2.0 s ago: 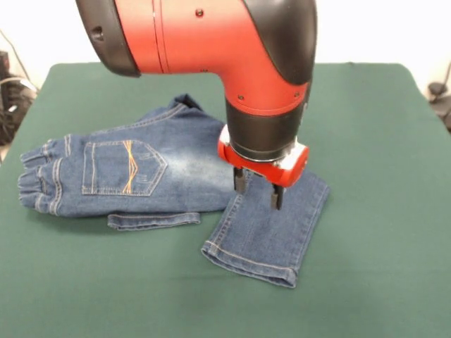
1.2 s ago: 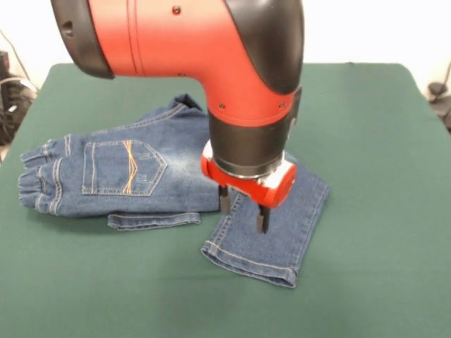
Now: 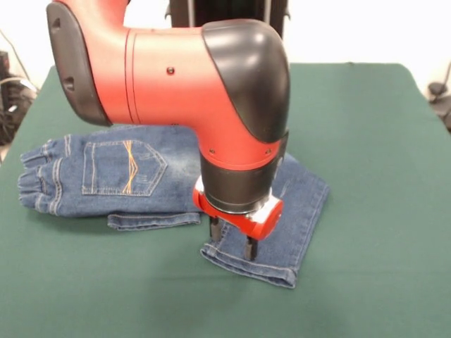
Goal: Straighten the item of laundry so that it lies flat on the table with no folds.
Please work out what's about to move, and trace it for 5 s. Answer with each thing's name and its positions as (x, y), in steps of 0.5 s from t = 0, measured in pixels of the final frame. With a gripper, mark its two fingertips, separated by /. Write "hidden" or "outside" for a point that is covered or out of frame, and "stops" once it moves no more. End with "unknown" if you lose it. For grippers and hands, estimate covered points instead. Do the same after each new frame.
blue denim jeans: (182, 180) (181, 180) (181, 180) (182, 178) (184, 175) (186, 172) (188, 169) (195, 165) (202, 163) (207, 161) (210, 158)
gripper: (246, 255)/(222, 240) (227, 250)/(226, 249) (227, 249)/(227, 249) (240, 237)/(240, 237) (267, 210)/(267, 210) (282, 177)/(282, 177) (302, 153)/(302, 153) (339, 138)/(339, 138) (366, 133)/(366, 133) (381, 110)/(381, 110) (388, 88)/(388, 88)

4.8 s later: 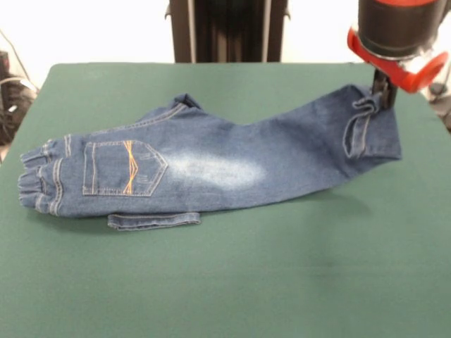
blue denim jeans: (210, 158) (211, 158) (209, 160) (205, 165) stops
gripper: (384, 96)/(384, 96) (388, 96)/(388, 96) (399, 108)/(399, 108) (417, 121)/(393, 104) (415, 122)/(391, 105) (376, 127)/(354, 110) (279, 140)/(261, 121) (224, 143)/(209, 124) (221, 142)/(205, 124) (228, 141)/(211, 123) (225, 144)/(207, 126)

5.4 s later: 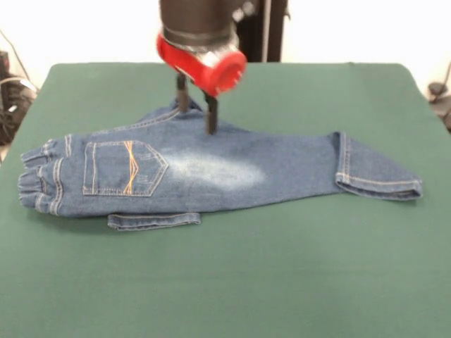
gripper: (200, 124)/(180, 109) (121, 77)/(96, 64) (118, 67)/(90, 55) (123, 69)/(95, 57) (131, 88)/(104, 76) (138, 105)/(110, 94) (137, 113)/(108, 102) (139, 122)/(112, 112) (139, 124)/(112, 114) stops

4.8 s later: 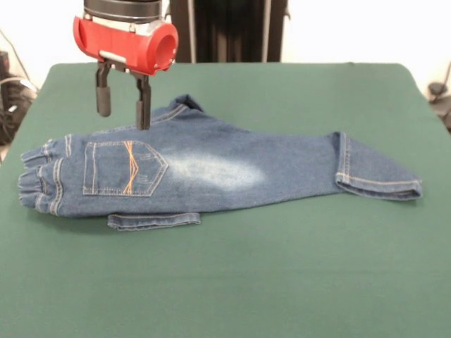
gripper: (137, 124)/(110, 114) (139, 126)/(111, 117) (139, 132)/(112, 123) (141, 158)/(115, 149) (167, 171)/(143, 164) (171, 166)/(147, 159) (165, 162)/(141, 155) (163, 161)/(138, 154) (172, 163)/(147, 156) (191, 168)/(166, 162) (200, 175)/(177, 169)

